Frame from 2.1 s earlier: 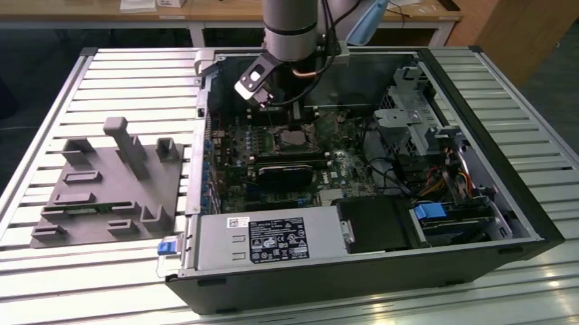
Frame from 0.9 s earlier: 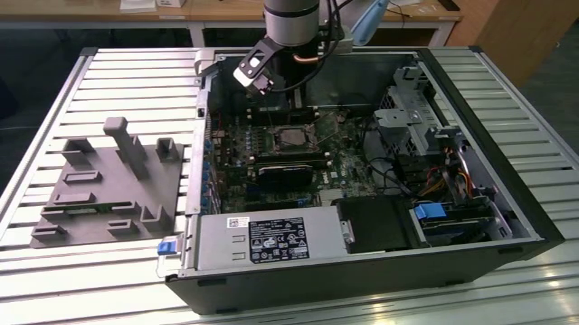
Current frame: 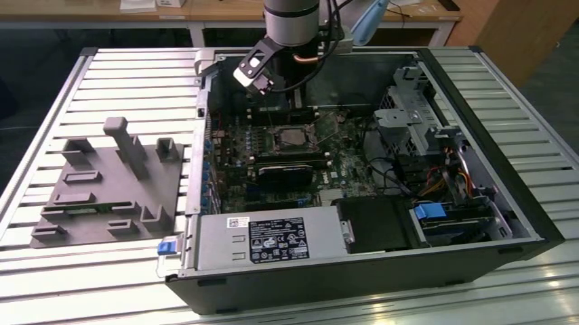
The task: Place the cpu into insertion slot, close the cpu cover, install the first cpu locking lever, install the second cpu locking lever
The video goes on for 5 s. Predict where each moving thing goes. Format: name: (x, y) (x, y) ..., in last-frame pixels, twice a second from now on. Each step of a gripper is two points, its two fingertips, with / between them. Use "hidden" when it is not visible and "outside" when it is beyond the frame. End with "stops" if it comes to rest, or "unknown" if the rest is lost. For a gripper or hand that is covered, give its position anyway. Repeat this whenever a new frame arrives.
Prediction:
gripper: (297, 121)/(297, 121) (297, 120)/(297, 120) (297, 119)/(297, 119) (298, 119)/(298, 119) (304, 119)/(304, 118) (311, 118)/(311, 118) (319, 118)/(319, 118) (329, 118)/(328, 118) (337, 117)/(337, 117) (344, 117)/(344, 117) (346, 117)/(346, 117)

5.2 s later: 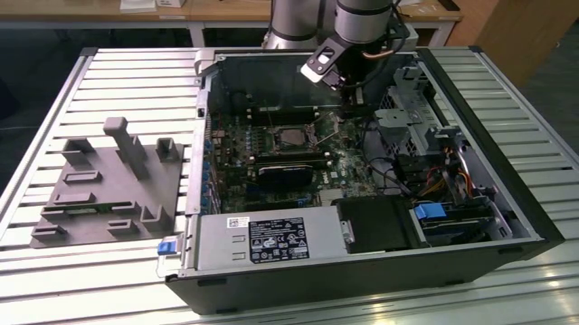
metal cpu locking lever: (327, 136) (327, 136) (327, 136) (327, 136) (327, 136) (326, 136) (325, 135) (325, 135) (322, 135) (319, 134) (316, 133)
gripper: (348, 118)/(347, 117) (348, 119)/(348, 119) (348, 121)/(348, 121) (348, 122)/(348, 122) (348, 122)/(348, 122) (343, 123)/(343, 123) (342, 123)/(342, 123) (342, 123)/(342, 123) (336, 123)/(336, 123) (331, 123)/(331, 123) (324, 124)/(324, 123)

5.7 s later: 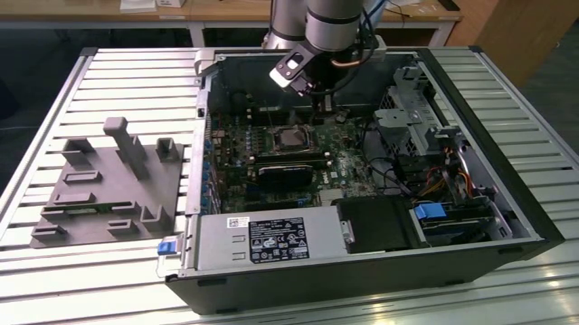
metal cpu locking lever: (311, 132) (309, 133) (307, 134) (305, 135) (303, 136) stops
gripper: (318, 124)/(318, 124) (315, 124)/(315, 124) (307, 125)/(307, 125) (304, 128)/(304, 127) (299, 130)/(299, 130) (296, 132)/(296, 132) stops

